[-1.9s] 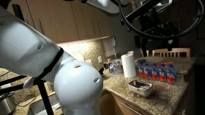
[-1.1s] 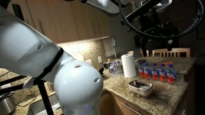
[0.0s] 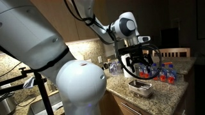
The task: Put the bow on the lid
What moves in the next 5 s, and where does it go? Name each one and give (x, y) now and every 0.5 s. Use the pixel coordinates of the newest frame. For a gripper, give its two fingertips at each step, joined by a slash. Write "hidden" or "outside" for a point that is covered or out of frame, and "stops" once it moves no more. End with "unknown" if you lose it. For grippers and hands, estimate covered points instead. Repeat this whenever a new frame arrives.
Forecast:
rectangular metal bowl: (141, 88) (141, 88) (141, 88) (141, 88) (141, 88) (140, 87) (139, 85) (138, 82) (133, 78) hidden hidden
black robot gripper: (134, 72)/(149, 72) (134, 74)/(150, 74) (132, 75)/(146, 75) (137, 80)/(149, 80) (143, 86)/(153, 86) (145, 88)/(154, 88) (145, 85)/(151, 86) (144, 83)/(148, 84) (139, 80)/(141, 80) (125, 77)/(126, 78) (106, 79)/(107, 80)

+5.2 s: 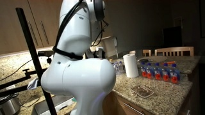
clear rectangular lid: (143, 91) (143, 91) (143, 91) (143, 91) (143, 92) (143, 92) (144, 92) (144, 92) (144, 92) (143, 92) (137, 89)
black robot gripper: (99, 81)/(101, 81) (91, 85)/(92, 86) (90, 90)/(92, 91) (88, 90)/(97, 90) (104, 82)/(112, 83) (121, 74)/(128, 76) (139, 80)/(147, 83) (149, 91)/(158, 94) (148, 95)/(157, 100) (148, 96)/(153, 99) (142, 93)/(145, 94)

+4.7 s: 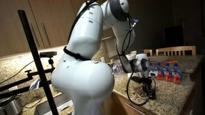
clear rectangular lid: (143, 92) (134, 88) (125, 84) (118, 82) (120, 84) stops
black robot gripper: (149, 96)/(151, 98) (139, 91)/(142, 92) (130, 86)/(132, 86) (124, 82)/(125, 83) (126, 85)/(128, 85) (125, 84)/(129, 84) (116, 83)/(122, 83) (105, 82)/(112, 83) (95, 82)/(102, 83) (91, 86)/(98, 86) (92, 88)/(99, 89)

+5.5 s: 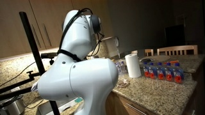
black robot gripper: (93, 88)/(100, 89) (92, 88)/(99, 89) (93, 91)/(98, 91) (95, 91)/(99, 92) (97, 90)/(99, 90) (103, 86)/(105, 86) (112, 83)/(113, 83) (117, 83)/(118, 83) (122, 83)/(124, 83) stops

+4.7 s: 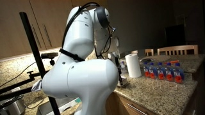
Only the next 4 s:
black robot gripper: (121, 85)/(122, 85) (122, 84)/(124, 84) (122, 85)/(124, 85) (121, 85)/(124, 85) (120, 85)/(124, 84) (117, 78)/(122, 78) (110, 68)/(117, 68) (110, 63)/(118, 63) (113, 65)/(122, 63)

